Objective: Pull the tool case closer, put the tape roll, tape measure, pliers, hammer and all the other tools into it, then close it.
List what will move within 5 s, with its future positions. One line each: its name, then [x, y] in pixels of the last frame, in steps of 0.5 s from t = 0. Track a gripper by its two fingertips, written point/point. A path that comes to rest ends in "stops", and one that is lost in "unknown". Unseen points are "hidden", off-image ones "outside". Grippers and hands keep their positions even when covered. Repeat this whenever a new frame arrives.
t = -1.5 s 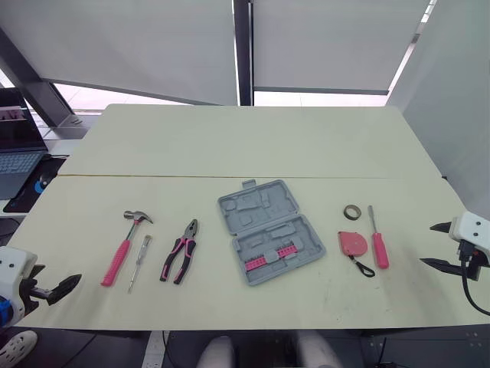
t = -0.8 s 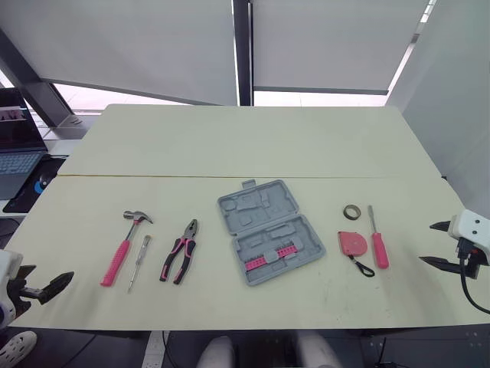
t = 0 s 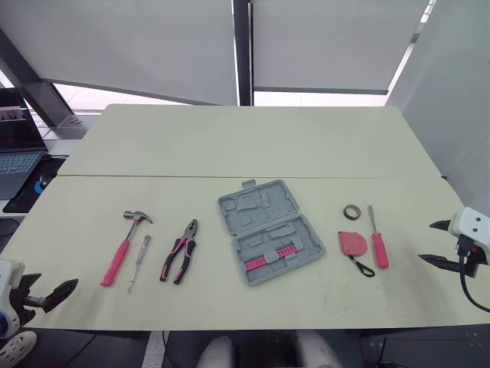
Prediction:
grey plastic tool case: [271, 232] [271, 232] [271, 232] [271, 232] [272, 231] [272, 231] [272, 244] [270, 262] [267, 272] [264, 281] [262, 288]
left gripper: [41, 274]/[78, 279] [108, 259]/[132, 263] [174, 244]/[185, 246] [217, 234]/[221, 235] [226, 233]/[230, 234] [234, 232]/[237, 232] [232, 240]/[235, 241] [228, 253]/[231, 255] [226, 262]/[229, 263] [223, 269]/[226, 271] [221, 275]/[224, 277]
right gripper: [429, 225]/[417, 255] [381, 217]/[373, 236] [333, 208]/[328, 216] [304, 204]/[301, 206] [303, 208]/[301, 211] [303, 213]/[301, 215] [305, 229]/[303, 230] [305, 249]/[303, 251] [305, 260]/[302, 262] [304, 270]/[302, 272] [303, 277]/[301, 278]

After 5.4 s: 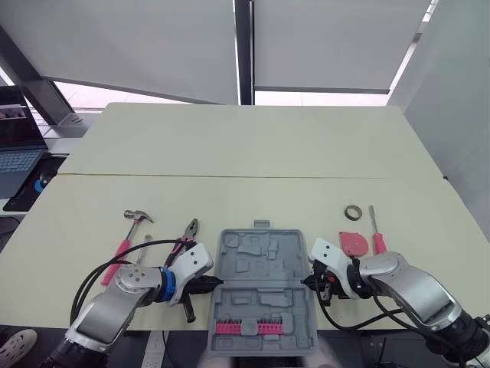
black tape roll: [352, 212] [352, 212] [352, 212] [352, 212] [352, 212] [352, 212] [352, 212] [352, 212] [352, 212] [333, 216] [289, 224]
left gripper: [220, 281]/[224, 282] [215, 278]/[218, 280] [187, 246]/[190, 249] [92, 263]/[115, 271] [47, 284]/[79, 293] [98, 237]/[124, 258] [224, 200]/[234, 238] [231, 202]/[241, 241] [238, 204]/[247, 244] [231, 210]/[240, 249] [203, 220]/[213, 259]
right gripper: [304, 281]/[302, 282] [311, 280]/[309, 282] [342, 253]/[340, 255] [398, 247]/[389, 258] [424, 254]/[408, 280] [415, 222]/[396, 245] [354, 202]/[343, 212] [351, 204]/[343, 213] [348, 206]/[344, 214] [328, 210]/[326, 218] [284, 219]/[282, 226]

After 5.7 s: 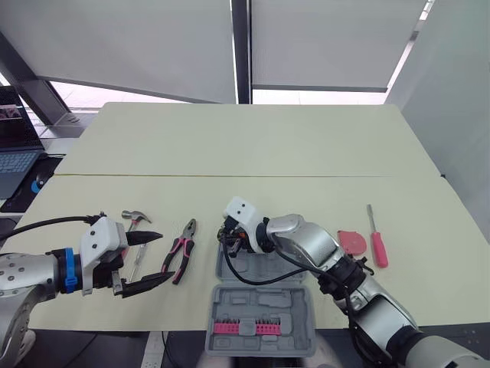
left gripper: [163, 235]/[175, 272] [165, 233]/[178, 270] [169, 233]/[181, 270] [170, 233]/[182, 271] [171, 233]/[183, 270] [173, 232]/[185, 269] [163, 224]/[180, 257] [90, 251]/[119, 269] [65, 270]/[97, 281] [106, 255]/[134, 273] [177, 251]/[190, 286]
right gripper: [223, 231]/[220, 238] [226, 234]/[223, 241] [225, 236]/[222, 242] [223, 237]/[220, 243] [223, 238]/[220, 244] [225, 238]/[222, 243] [228, 220]/[226, 226] [323, 213]/[320, 218] [404, 250]/[392, 265] [408, 254]/[391, 278] [384, 254]/[363, 276]

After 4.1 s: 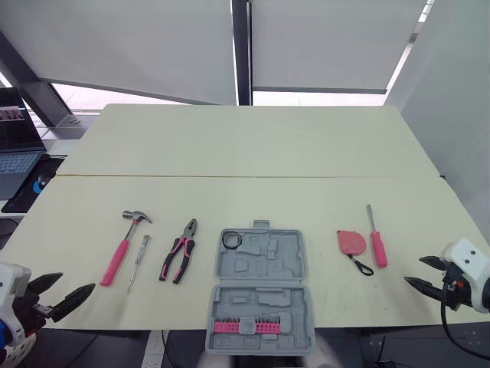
pink tape measure: [353, 245] [353, 245] [353, 245] [353, 245] [352, 244] [349, 255] [345, 274] [342, 290] stops
left gripper: [63, 273]/[95, 284] [117, 251]/[143, 271] [193, 252]/[203, 291] [230, 255]/[232, 303] [237, 249]/[238, 297] [241, 248]/[243, 296] [243, 253]/[245, 304] [246, 257]/[247, 309] [248, 263]/[248, 317] [249, 273]/[247, 330] [249, 277]/[245, 335]
right gripper: [419, 259]/[404, 278] [405, 253]/[388, 278] [377, 255]/[356, 275] [358, 258]/[340, 269] [352, 259]/[343, 263] [348, 271]/[345, 273] [345, 292]/[342, 294] [342, 308]/[339, 312] [350, 286]/[345, 310] [351, 271]/[352, 310] [344, 273]/[348, 311]

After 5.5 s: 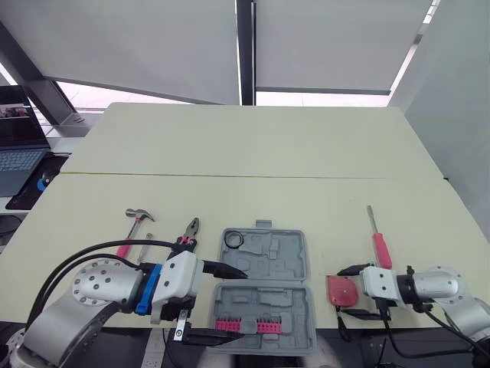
pink tape measure: [341, 291] [342, 268] [314, 252] [294, 244] [290, 244] stops
left gripper: [248, 277]/[244, 335] [226, 247]/[230, 295] [233, 235]/[240, 278] [237, 228]/[246, 268] [236, 230]/[246, 270] [236, 230]/[246, 271] [237, 230]/[247, 271] [238, 229]/[248, 270] [238, 229]/[248, 270] [232, 225]/[241, 263] [170, 237]/[187, 266]
right gripper: [337, 274]/[341, 310] [338, 252]/[338, 283] [311, 239]/[312, 266] [293, 233]/[294, 256] [290, 233]/[291, 256] [287, 232]/[289, 252] [285, 229]/[286, 246] [283, 226]/[284, 240] [288, 230]/[287, 241] [287, 233]/[286, 244] [329, 234]/[324, 248]

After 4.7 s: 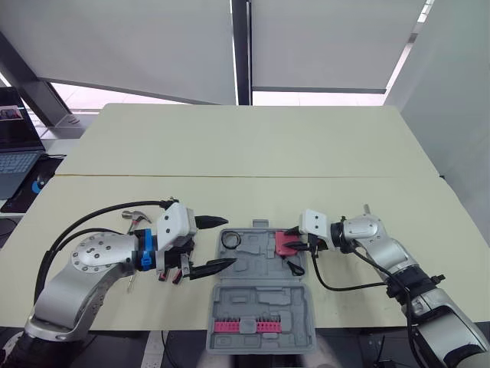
pink and black pliers: [181, 251] [181, 251] [181, 251] [181, 251] [181, 251] [181, 251] [181, 251] [182, 251] [179, 243] [217, 221] [254, 223]
left gripper: [228, 222]/[237, 259] [131, 247]/[154, 270] [71, 262]/[103, 275] [72, 262]/[105, 273] [90, 266]/[123, 277] [128, 255]/[159, 263] [165, 236]/[195, 239] [175, 243]/[202, 243] [172, 236]/[193, 237] [217, 213]/[230, 222] [259, 215]/[267, 230]
right gripper: [284, 233]/[283, 245] [359, 235]/[351, 250] [408, 239]/[395, 261] [410, 239]/[395, 267] [369, 221]/[362, 255] [315, 209]/[316, 249] [305, 214]/[307, 254] [304, 217]/[306, 258] [304, 216]/[306, 258] [311, 218]/[310, 259] [291, 214]/[289, 254]

